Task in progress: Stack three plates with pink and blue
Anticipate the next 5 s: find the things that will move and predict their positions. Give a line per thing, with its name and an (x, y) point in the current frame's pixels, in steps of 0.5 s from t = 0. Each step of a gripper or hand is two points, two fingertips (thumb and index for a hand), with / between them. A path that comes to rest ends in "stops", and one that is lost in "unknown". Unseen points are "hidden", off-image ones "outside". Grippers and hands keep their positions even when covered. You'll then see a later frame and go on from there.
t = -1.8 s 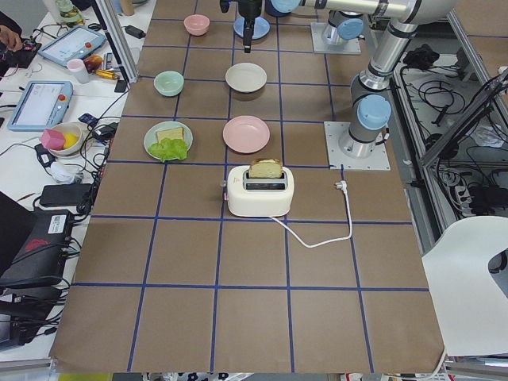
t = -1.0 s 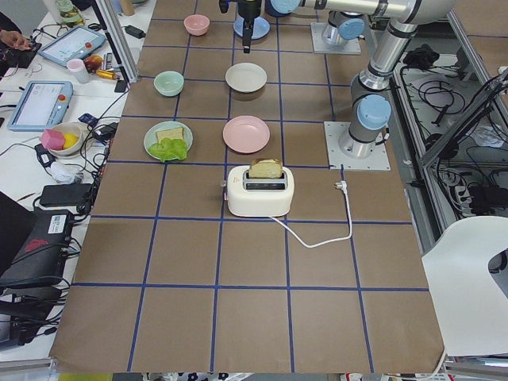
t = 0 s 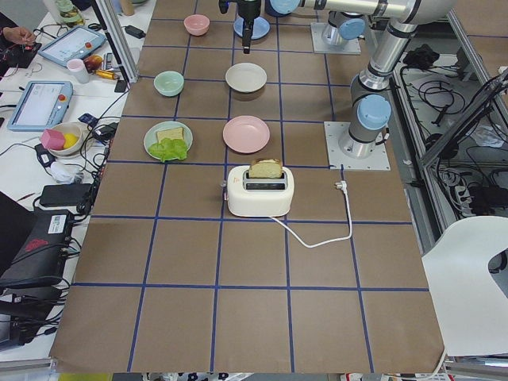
person's hand: (31, 36)/(33, 42) (25, 40)/(26, 47) (21, 44)/(21, 50) (18, 47)/(16, 54) (17, 48)/(15, 55) (17, 49)/(14, 56) (17, 49)/(14, 57) stops
robot's left gripper: (247, 54)/(249, 39) (247, 54)/(249, 39) (246, 54)/(249, 39) (246, 55)/(249, 39) (246, 55)/(249, 39) (246, 56)/(248, 41) (243, 73)/(245, 58) (244, 91)/(246, 77) (244, 105)/(245, 94) (244, 118)/(244, 111) (244, 121)/(243, 114)
robot's right gripper: outside outside outside outside outside outside outside (247, 9)/(245, 1) (247, 18)/(245, 11) (248, 22)/(245, 16) (250, 21)/(248, 18)

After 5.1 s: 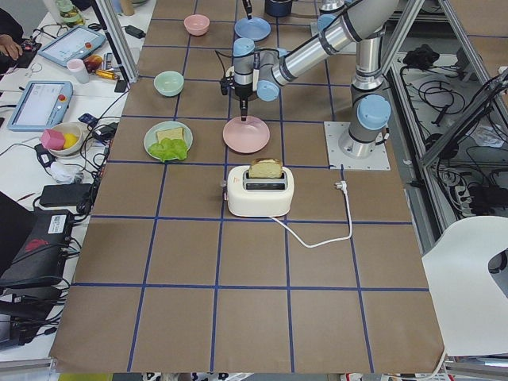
pink plate: (246, 134) (246, 134) (244, 127) (240, 116) (235, 105) (238, 87) (242, 72) (244, 71) stops
blue plate: (252, 29) (252, 29) (252, 28) (251, 26) (251, 25) (248, 18) (244, 12) stops
robot's left gripper: (244, 121)/(244, 115) (245, 121)/(244, 117) (246, 120)/(246, 119) (244, 114)/(244, 114) (239, 94)/(239, 94) (238, 72)/(238, 71) (242, 61)/(242, 60) stops
robot's right gripper: (250, 20)/(249, 19) (251, 19)/(251, 19) (251, 20)/(251, 18) (251, 22)/(251, 19) (251, 20)/(251, 20) (247, 7)/(247, 7) outside stops

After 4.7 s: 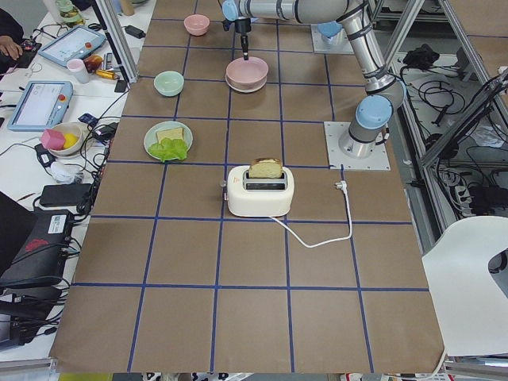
blue plate: (244, 11) (244, 11) (244, 11) (244, 12) (244, 13) (244, 14) (239, 24) (234, 31) (234, 40) (238, 52) (241, 61)
robot's left gripper: (246, 61)/(246, 61) (246, 62)/(246, 62) (246, 63)/(246, 63) (245, 64)/(245, 63) (244, 58)/(243, 53) (234, 47)/(234, 41) (232, 49)/(232, 41) (240, 55)/(241, 45) (243, 52)/(243, 40) (243, 48)/(242, 32) (241, 46)/(242, 30)
robot's right gripper: outside outside outside (244, 0)/outside (244, 0)/(244, 0) (243, 3)/(243, 3) (241, 13)/(241, 12) (236, 20)/(236, 20) (234, 30)/(235, 29) (242, 41)/(242, 40) (247, 48)/(247, 47)

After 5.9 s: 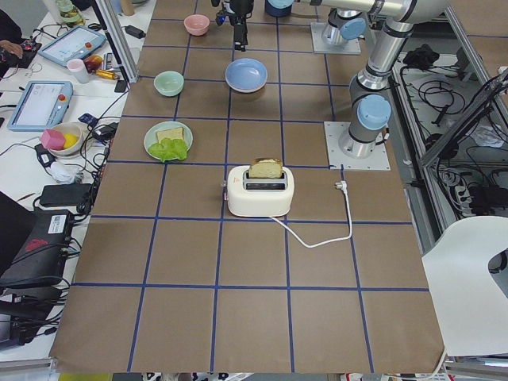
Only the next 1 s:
robot's right gripper: (244, 52)/(246, 46) (232, 23)/(232, 14) outside

